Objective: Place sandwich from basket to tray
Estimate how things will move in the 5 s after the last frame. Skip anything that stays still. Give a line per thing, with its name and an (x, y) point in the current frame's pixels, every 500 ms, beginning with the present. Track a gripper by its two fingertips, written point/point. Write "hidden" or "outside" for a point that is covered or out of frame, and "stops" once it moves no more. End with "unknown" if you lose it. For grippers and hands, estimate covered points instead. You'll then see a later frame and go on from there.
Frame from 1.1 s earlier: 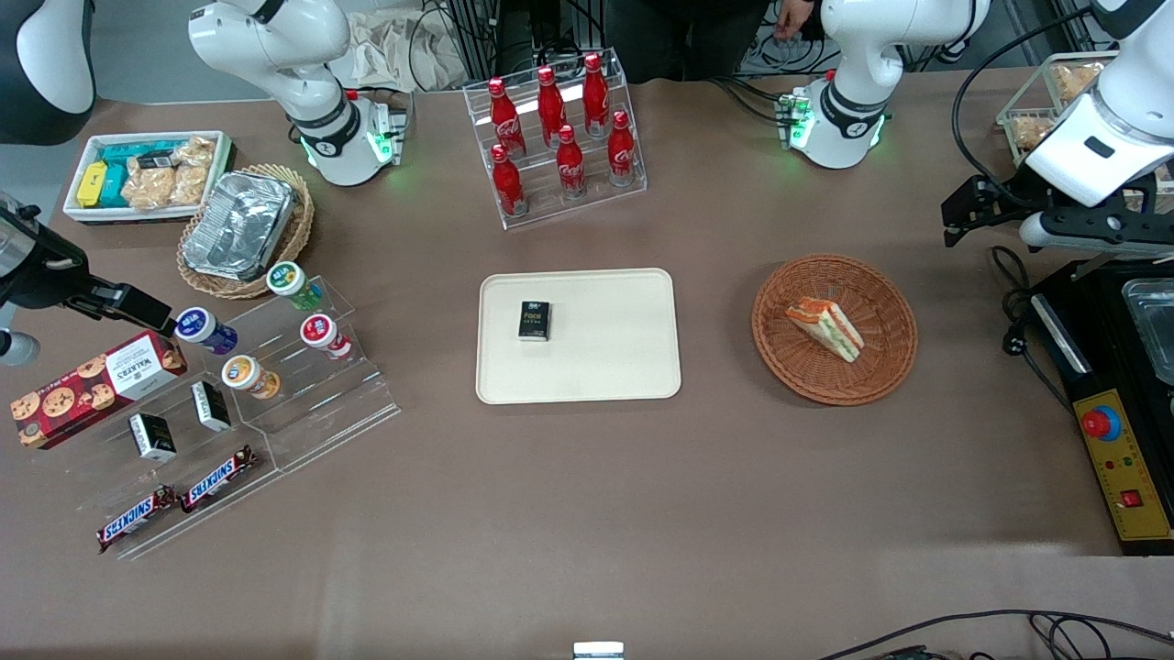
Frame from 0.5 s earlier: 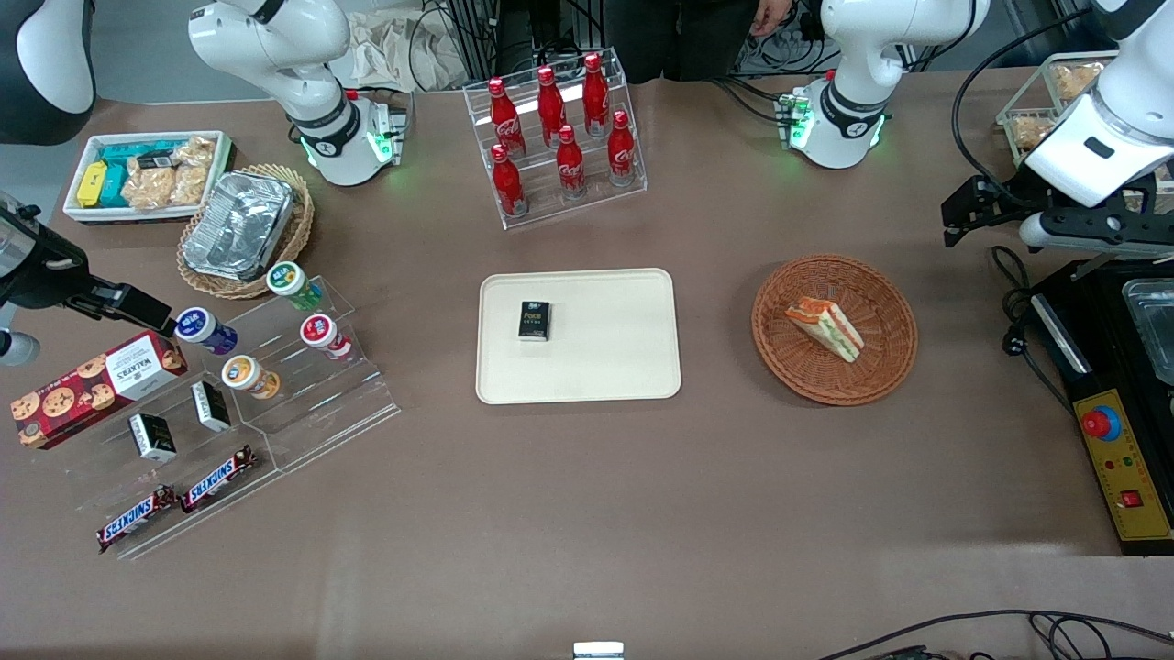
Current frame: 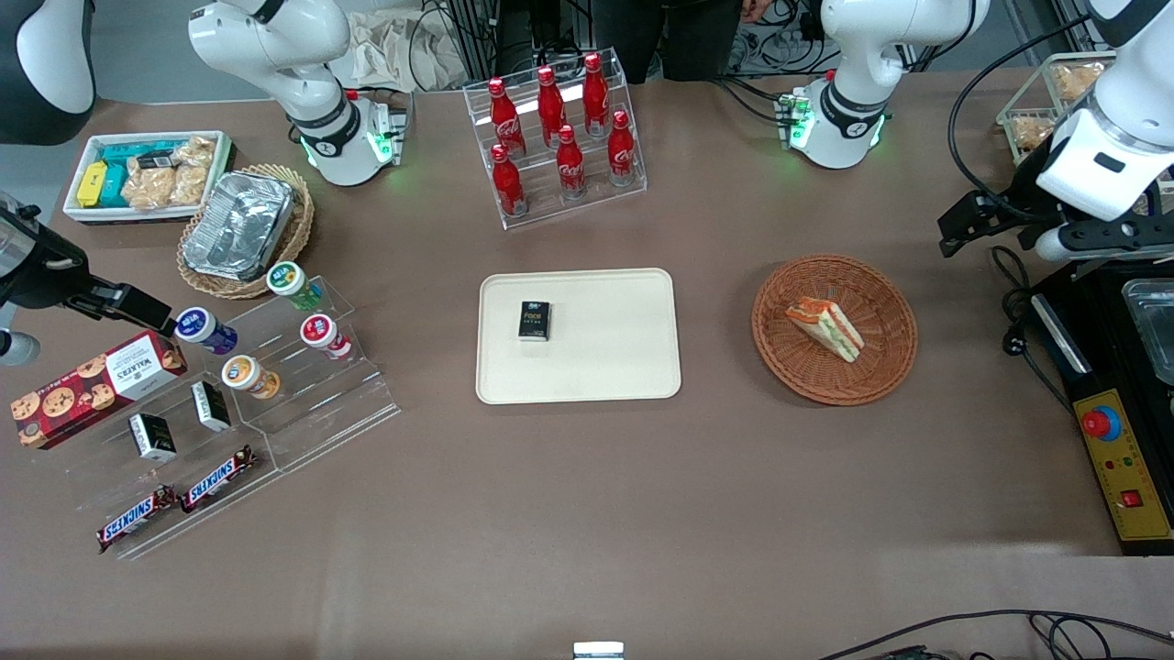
wrapped triangular sandwich: (827, 328) (827, 328) (827, 328) (827, 328) (827, 328) (827, 328) (827, 328) (838, 326) (834, 303) (792, 280) (702, 289)
gripper: (945, 252)/(1016, 245) (909, 274)/(958, 243) (876, 311)/(910, 263) (856, 322)/(882, 275) (833, 325)/(858, 282) (823, 333)/(846, 292) (818, 335)/(837, 301) (828, 332)/(837, 316) (856, 288)/(865, 279) (788, 259)/(801, 254) (684, 258)/(696, 257)

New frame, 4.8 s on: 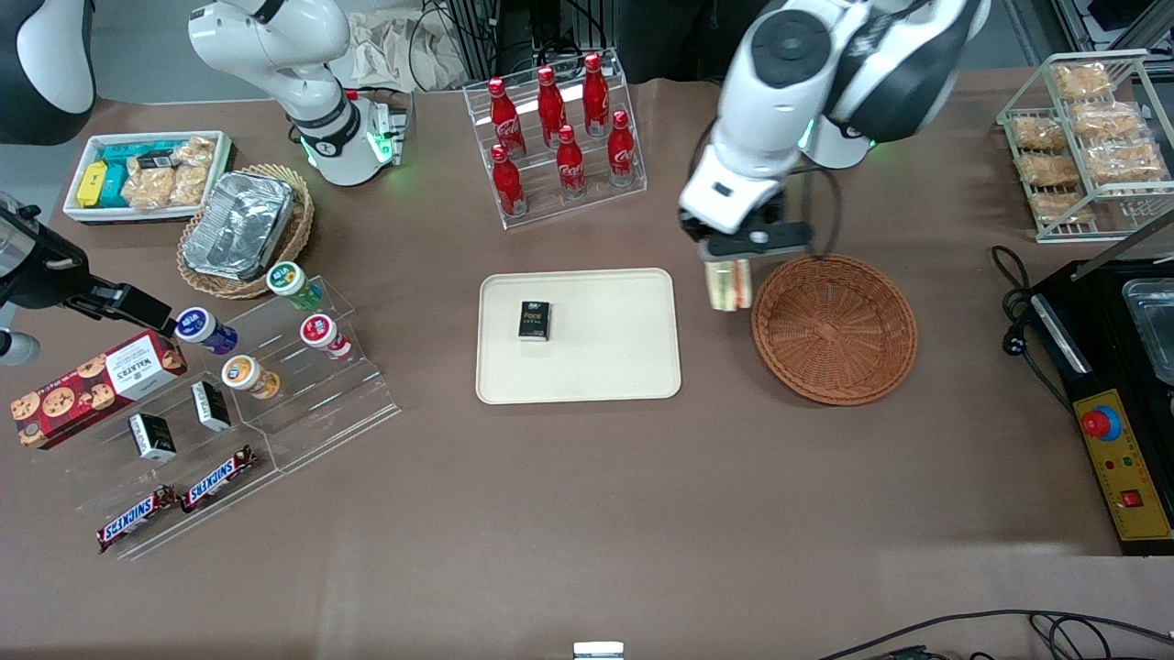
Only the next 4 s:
wrapped triangular sandwich: (726, 275) (669, 307) (649, 327) stops
gripper: (716, 248)/(729, 246) (656, 279)/(668, 279) (643, 312)/(654, 311) (640, 318)/(650, 318) (630, 321)/(663, 321) (658, 316)/(715, 309) (760, 301)/(827, 289) (847, 268)/(921, 261) (905, 268)/(980, 270)

